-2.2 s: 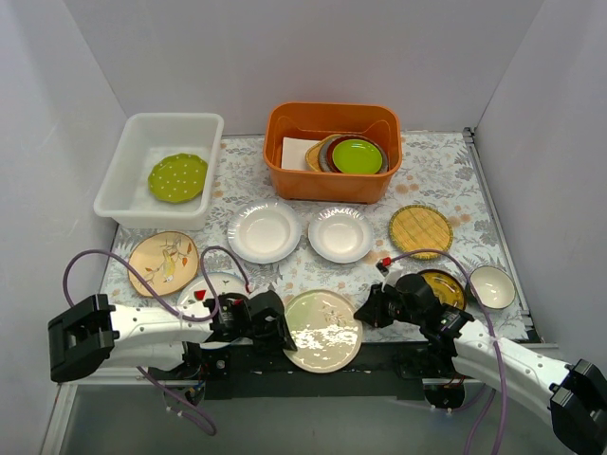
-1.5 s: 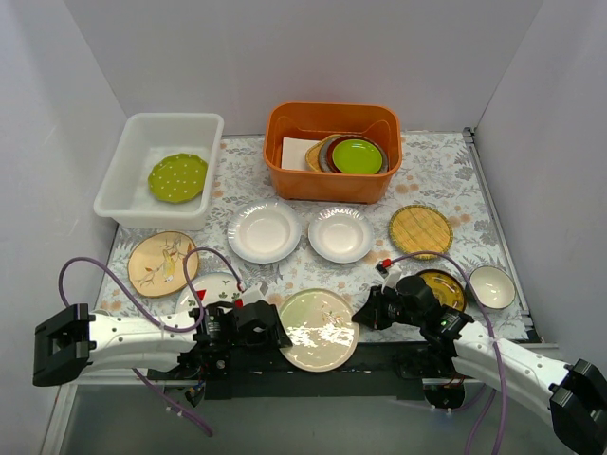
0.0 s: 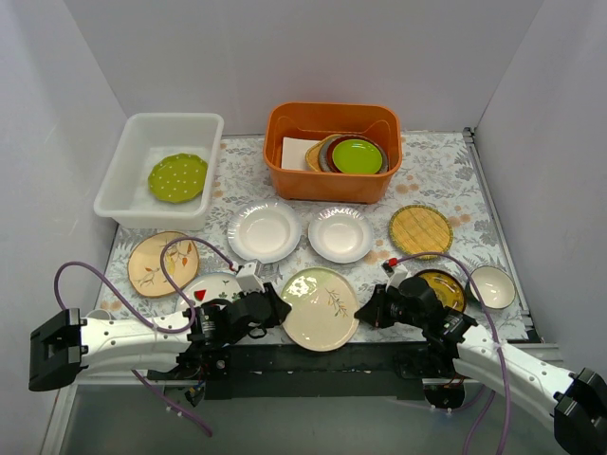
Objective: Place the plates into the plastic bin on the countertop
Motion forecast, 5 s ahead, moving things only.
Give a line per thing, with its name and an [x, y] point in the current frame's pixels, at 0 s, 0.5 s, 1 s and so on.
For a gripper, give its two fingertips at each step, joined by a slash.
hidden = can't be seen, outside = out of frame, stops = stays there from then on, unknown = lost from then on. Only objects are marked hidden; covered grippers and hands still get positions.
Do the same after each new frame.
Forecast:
cream and green plate with sprig: [321, 309] [325, 307] [329, 304] [332, 302] [332, 303] [327, 307] [323, 307] [329, 300] [335, 275] [337, 235] [325, 186]
robot's left gripper: [284, 307]/[291, 307] [295, 302]/[300, 301] [300, 303]/[304, 302] [305, 301]/[309, 300] [308, 300]/[312, 299] [300, 306]/[304, 305] [293, 303]/[297, 302] [299, 295]/[304, 294] [311, 267]/[316, 267] [312, 229]/[317, 228] [300, 181]/[304, 179]
robot's right gripper: [355, 315]/[356, 315] [350, 315]/[361, 312] [349, 315]/[361, 312] [351, 311]/[363, 308] [351, 310]/[365, 306] [350, 316]/[364, 311] [349, 309]/[366, 303] [349, 307]/[366, 301] [350, 305]/[369, 296] [350, 306]/[368, 297] [348, 310]/[366, 301]

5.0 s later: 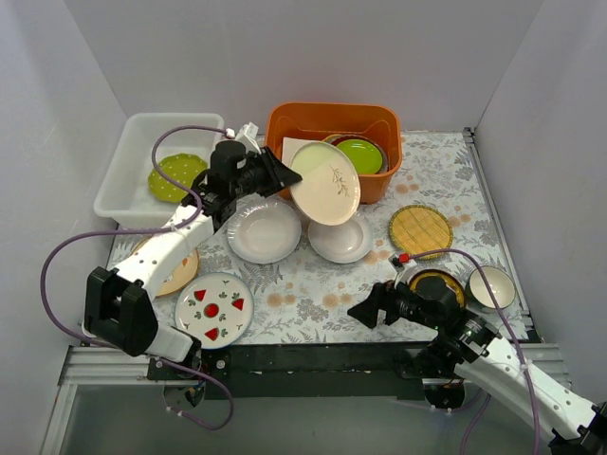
cream and green plate with sprig: [324, 183] [266, 136] [210, 128] [178, 138] [172, 151] [172, 166] [174, 168] [175, 168] [175, 171] stops
robot's left gripper: [297, 178]/[300, 176] [240, 136]/[242, 133] [180, 132]/[182, 128] [154, 150]/[155, 146] [147, 155]/[148, 151] [152, 173]/[153, 169] [156, 175]/[157, 170] [159, 177]/[160, 172] [161, 189]/[163, 178] [157, 194]/[162, 176] [153, 203]/[162, 182]
robot's right gripper: [348, 311]/[366, 302] [345, 317]/[362, 309] [344, 321]/[361, 312] [343, 327]/[359, 318] stops

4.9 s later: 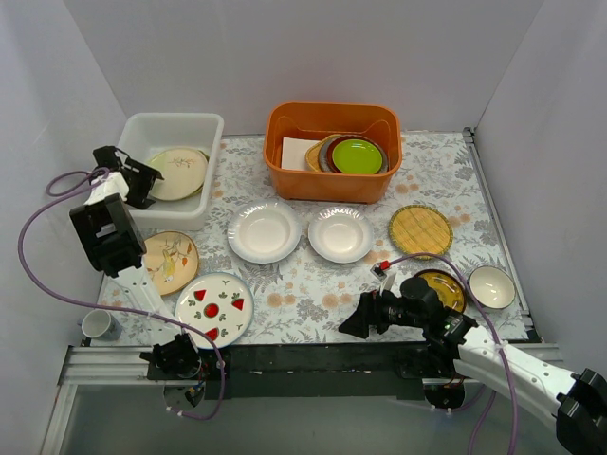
white watermelon pattern plate: [214, 310] [214, 310] [214, 310] [214, 310] [214, 310] [214, 310] [214, 310] [214, 310] [211, 311] [213, 312] [226, 304]
robot's left gripper: [153, 202]/[162, 181] [159, 200]/[172, 180] [158, 168]/[178, 149] [202, 171]/[225, 156] [240, 225]/[264, 212] [231, 223]/[256, 207] [231, 207]/[256, 191] [232, 209]/[257, 194] stops
robot's right gripper: [339, 328]/[354, 320] [340, 329]/[355, 320] [341, 328]/[355, 319] [339, 324]/[353, 316] [335, 320]/[351, 313] [304, 314]/[322, 305] [265, 323]/[284, 312] [247, 314]/[263, 308] [245, 308]/[248, 308] [251, 304]/[251, 304] [262, 296]/[262, 296]

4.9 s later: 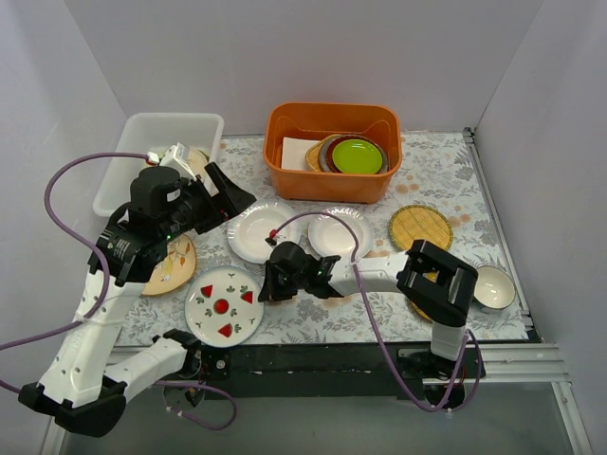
white watermelon pattern plate: [224, 306] [243, 287] [273, 259] [286, 246] [286, 242] [286, 239] [290, 239] [293, 240] [281, 234] [274, 213] [248, 176]
robot's left gripper: [229, 211]/[254, 197] [218, 214]/[245, 201] [216, 237]/[243, 226] [234, 246]/[259, 239] [249, 252]/[268, 247] [258, 253]/[267, 251] [265, 249]/[267, 249] [266, 251]/[268, 250] [258, 243]/[260, 242] [250, 224]/[253, 223] [229, 189]/[231, 187]
robot's right gripper: [261, 297]/[261, 297] [279, 280]/[279, 280] [310, 262]/[310, 262] [330, 241]/[330, 241] [332, 240]/[332, 240] [325, 243]/[325, 243] [329, 243]/[329, 243] [319, 244]/[334, 246] [318, 241]/[336, 241] [323, 257]/[340, 257] [331, 280]/[348, 280]

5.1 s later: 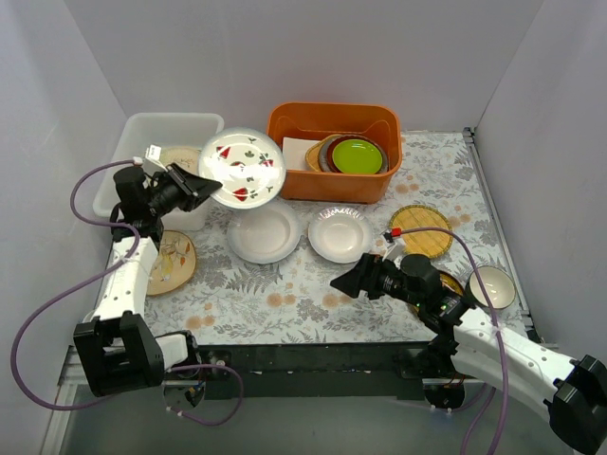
white watermelon pattern plate: [242, 168] [216, 164] [191, 161] [171, 158] [163, 157] [169, 161] [174, 162] [176, 165] stops
robot's left gripper: [219, 185]/[220, 183] [187, 172]/[187, 169] [167, 169]/[167, 166] [164, 179]/[164, 176] [157, 176]/[156, 173] [163, 179]/[163, 176] [166, 174]/[166, 169] [171, 185]/[173, 171] [164, 194]/[167, 166] [153, 182]/[157, 152] [167, 172]/[176, 142]
robot's right gripper: [331, 281]/[348, 280] [331, 282]/[349, 281] [332, 285]/[349, 284] [331, 290]/[348, 289] [332, 294]/[349, 293] [332, 294]/[349, 294] [332, 294]/[349, 294] [332, 293]/[349, 293] [333, 293]/[351, 292] [336, 292]/[354, 291] [340, 288]/[359, 287]

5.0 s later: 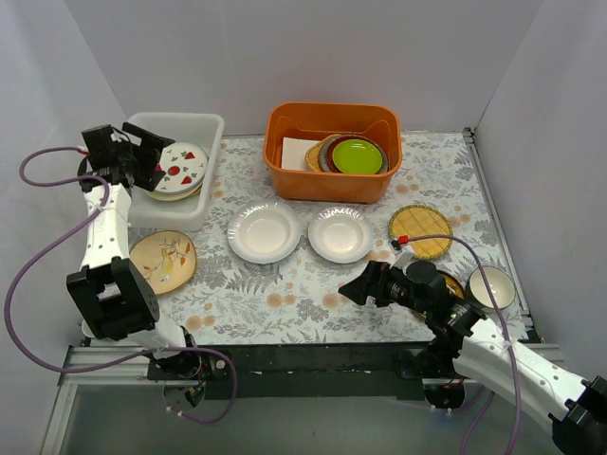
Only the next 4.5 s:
robot's left gripper: [164, 171]/[173, 141] [184, 198]/[201, 172] [226, 238]/[244, 217] [279, 255]/[302, 240] [311, 267]/[336, 254] [307, 269]/[332, 257] [305, 274]/[330, 262] stops
robot's right gripper: [340, 289]/[359, 288] [337, 292]/[357, 292] [337, 272]/[359, 273] [338, 251]/[362, 252] [373, 229]/[400, 237] [422, 225]/[442, 243] [443, 223]/[461, 245] [446, 225]/[463, 247] [447, 225]/[462, 246] [444, 229]/[456, 247]

